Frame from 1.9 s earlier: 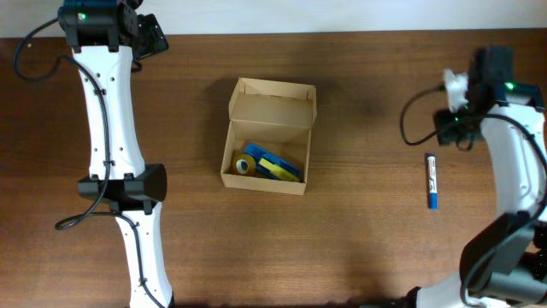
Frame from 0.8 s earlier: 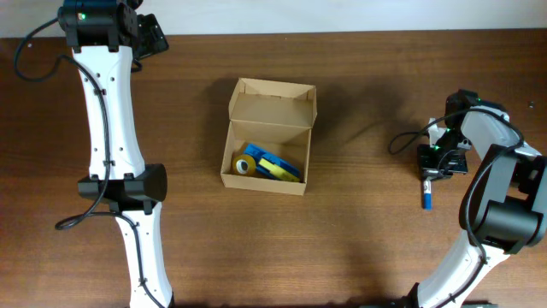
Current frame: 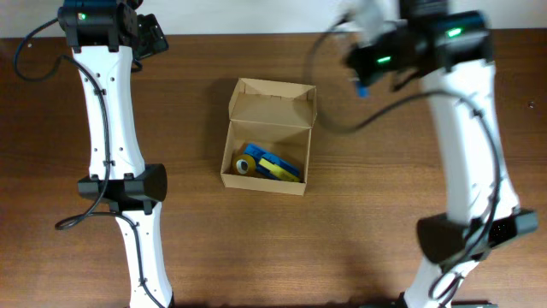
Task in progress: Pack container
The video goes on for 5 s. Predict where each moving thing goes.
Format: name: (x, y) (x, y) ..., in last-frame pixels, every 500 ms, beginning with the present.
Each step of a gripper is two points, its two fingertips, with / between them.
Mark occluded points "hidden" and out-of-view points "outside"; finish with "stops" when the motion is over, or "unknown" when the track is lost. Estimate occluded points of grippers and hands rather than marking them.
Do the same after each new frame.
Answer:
blue and white marker: (358, 70) hidden hidden hidden (266, 160) stops
robot's left gripper: (107, 60)/(152, 43) (107, 60)/(152, 43) (107, 60)/(152, 43) (107, 60)/(152, 43) (107, 60)/(152, 43) (147, 54)/(154, 52) (168, 84)/(168, 84) (204, 99)/(204, 99) (225, 118)/(225, 118) (235, 105)/(235, 105) (249, 96)/(249, 96)
robot's right gripper: (332, 63)/(333, 63) (262, 138)/(262, 138) (257, 159)/(257, 159) (257, 170)/(258, 154) (254, 138)/(262, 110) (314, 80)/(315, 79) (363, 98)/(363, 98) (325, 126)/(325, 126) (320, 121)/(320, 121) (313, 118)/(313, 118) (307, 102)/(307, 102)

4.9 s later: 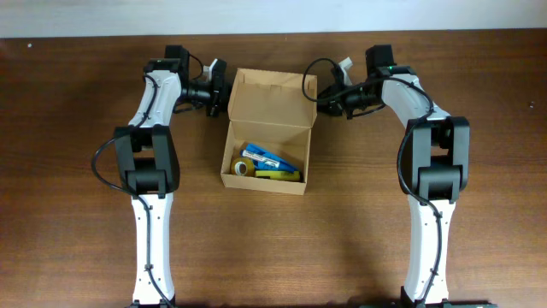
cardboard box with hinged lid: (269, 132) (270, 127) (269, 136) (268, 144) (266, 152) stops
robot's left gripper: (250, 97)/(250, 97) (240, 83)/(240, 83) (237, 76)/(237, 76) (235, 70)/(235, 70) (234, 53)/(234, 53) (235, 127)/(235, 127) (236, 152)/(236, 152) (233, 148)/(233, 148) (143, 65)/(148, 65) (84, 66)/(134, 57) (84, 66)/(134, 57)
robot's right gripper: (308, 104)/(308, 104) (306, 100)/(306, 100) (308, 92)/(308, 92) (302, 102)/(302, 102) (306, 124)/(306, 124) (307, 134)/(307, 134) (301, 163)/(301, 163) (306, 153)/(306, 153) (392, 58)/(392, 58) (407, 50)/(456, 51) (407, 50)/(456, 51)

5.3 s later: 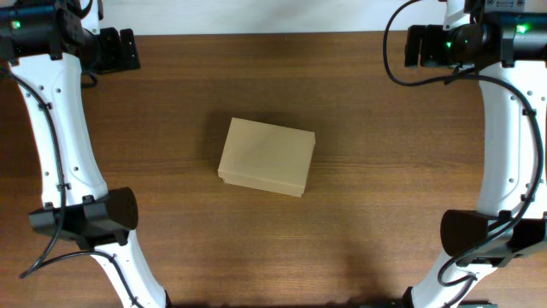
robot's left gripper: (84, 66)/(134, 57) (84, 66)/(134, 57) (84, 66)/(134, 58) (84, 66)/(134, 58) (84, 66)/(134, 58) (84, 66)/(134, 58) (86, 65)/(136, 57) (103, 127)/(165, 129) (62, 154)/(137, 154) (112, 177)/(170, 177) (126, 182)/(177, 180)
robot's right gripper: (407, 50)/(456, 51) (418, 23)/(478, 19) (396, 150)/(449, 141) (378, 182)/(424, 174) (374, 188)/(418, 181) stops

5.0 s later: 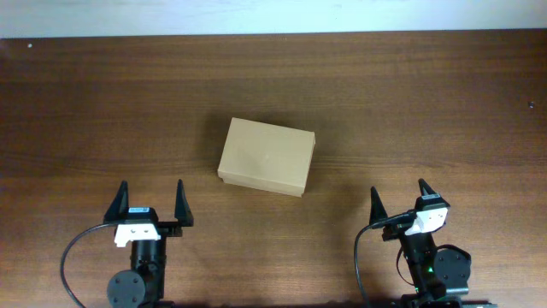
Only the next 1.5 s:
robot's left gripper: (126, 182)/(177, 180) (133, 191)/(180, 189) stops

